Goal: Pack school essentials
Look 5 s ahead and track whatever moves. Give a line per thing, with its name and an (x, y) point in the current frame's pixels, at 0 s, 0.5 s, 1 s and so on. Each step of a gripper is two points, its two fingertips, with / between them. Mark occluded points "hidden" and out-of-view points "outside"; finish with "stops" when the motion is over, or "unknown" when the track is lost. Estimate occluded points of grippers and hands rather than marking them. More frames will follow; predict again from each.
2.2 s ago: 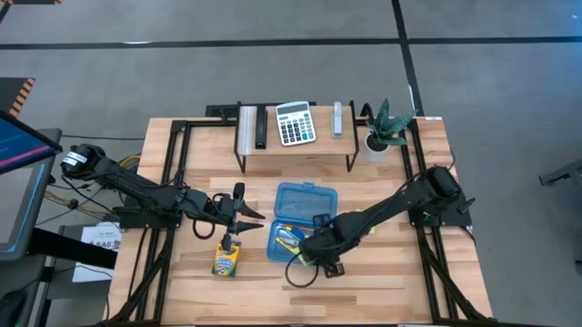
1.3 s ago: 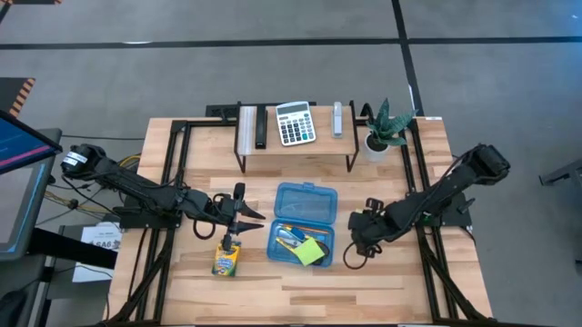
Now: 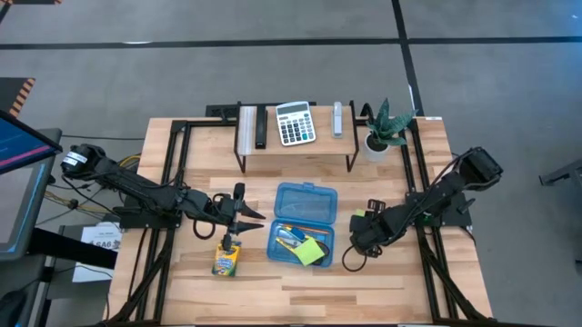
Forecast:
green sticky note pad: (364, 223) (365, 222) (363, 222) (344, 228) (317, 235) (313, 245) stops
robot's left gripper: (265, 219)/(264, 225) (265, 217)/(264, 223) (265, 217)/(264, 223) (265, 216)/(265, 222) (266, 214)/(265, 220) (266, 214)/(265, 220) (266, 214)/(265, 220) (266, 214)/(265, 220) (266, 215)/(265, 221) (267, 215)/(266, 221) (249, 215)/(250, 218)
robot's right gripper: (365, 233)/(367, 222) (367, 229)/(367, 228) (365, 230)/(365, 229) (347, 232)/(347, 231) (324, 239)/(324, 237) (316, 250)/(315, 248) (319, 257)/(316, 242) (306, 266)/(301, 252) (305, 252)/(301, 239) (308, 243)/(304, 229) (307, 236)/(302, 223)

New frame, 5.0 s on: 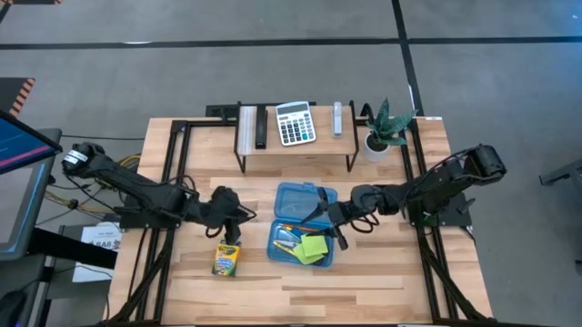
robot's left gripper: (249, 215)/(250, 218) (221, 230)/(222, 232) (213, 234)/(215, 235) (217, 239)/(222, 245) (226, 252)/(238, 266) (227, 251)/(239, 261) (217, 254)/(230, 263) (214, 245)/(225, 255) (207, 244)/(218, 256) (211, 241)/(223, 255) (209, 248)/(229, 260)

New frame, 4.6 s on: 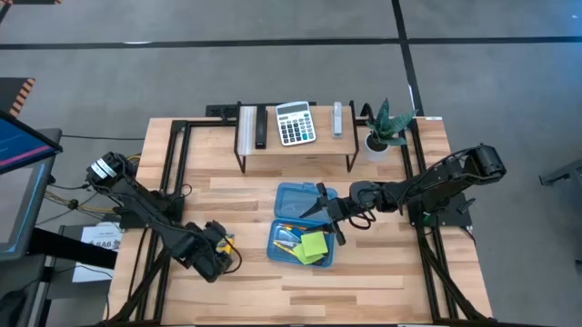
yellow crayon box: (220, 252) (220, 252) (220, 252) (220, 252) (219, 252) (218, 252) (219, 253) (220, 253) (222, 252) (230, 249) (246, 242)
robot's left gripper: (209, 242)/(223, 256) (211, 248)/(231, 259) (212, 248)/(233, 256) (211, 250)/(233, 257) (209, 253)/(230, 260) (204, 249)/(226, 258) (206, 254)/(227, 262) (206, 253)/(228, 260) (210, 251)/(228, 259) (219, 248)/(233, 257) (231, 239)/(241, 251)

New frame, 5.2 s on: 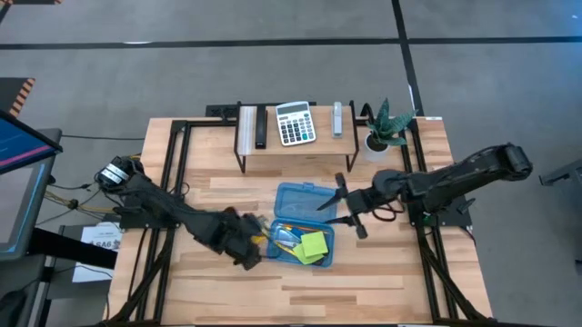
yellow crayon box: (256, 238) (268, 238) (280, 239) (289, 239) stops
robot's left gripper: (248, 229)/(256, 244) (288, 223)/(289, 241) (290, 228)/(288, 247) (295, 227)/(294, 250) (291, 219)/(290, 237) (286, 206)/(285, 223) (272, 198)/(272, 215) (248, 186)/(250, 201) (248, 184)/(252, 198) (247, 181)/(252, 195) (249, 191)/(250, 192)
robot's right gripper: (322, 223)/(317, 209) (339, 216)/(333, 202) (339, 217)/(333, 203) (338, 215)/(333, 202) (335, 218)/(332, 206) (321, 222)/(318, 211) (327, 219)/(325, 211) (333, 208)/(332, 201) (328, 203)/(328, 197) stops

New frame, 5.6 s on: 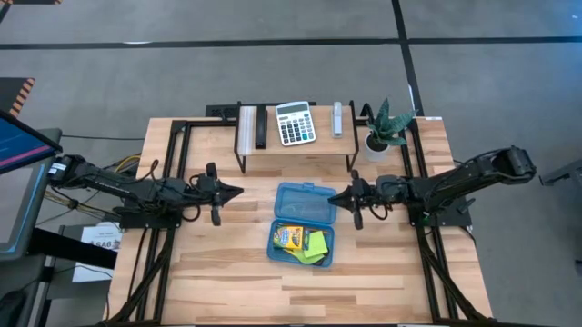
robot's left gripper: (243, 190)/(243, 190) (244, 190)/(244, 190) (244, 193)/(244, 193) (244, 190)/(244, 190) (244, 190)/(244, 190) (244, 191)/(244, 191) (246, 191)/(246, 191) (246, 191)/(246, 191) (246, 191)/(246, 191) (247, 195)/(247, 195) (250, 199)/(251, 201)

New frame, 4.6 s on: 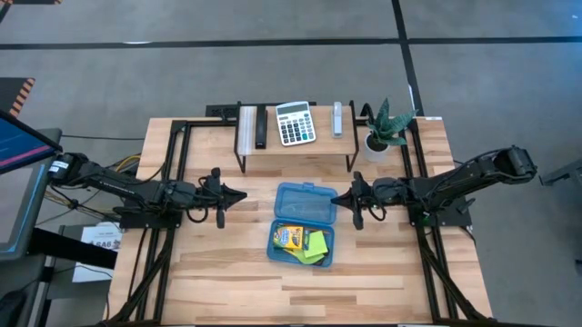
robot's left gripper: (247, 195)/(247, 195) (252, 200)/(252, 202) (258, 200)/(258, 202) (259, 196)/(260, 198) (257, 197)/(258, 200) (258, 197)/(258, 199) (262, 197)/(263, 199) (265, 197)/(266, 198) stops
robot's right gripper: (331, 201)/(331, 201) (334, 201)/(334, 200) (343, 200)/(343, 200) (348, 199)/(348, 199) (349, 204)/(349, 204) (348, 205)/(348, 205) (342, 205)/(342, 205) (341, 204)/(342, 204) (341, 204)/(341, 204) (336, 204)/(336, 204) (333, 204)/(333, 204)

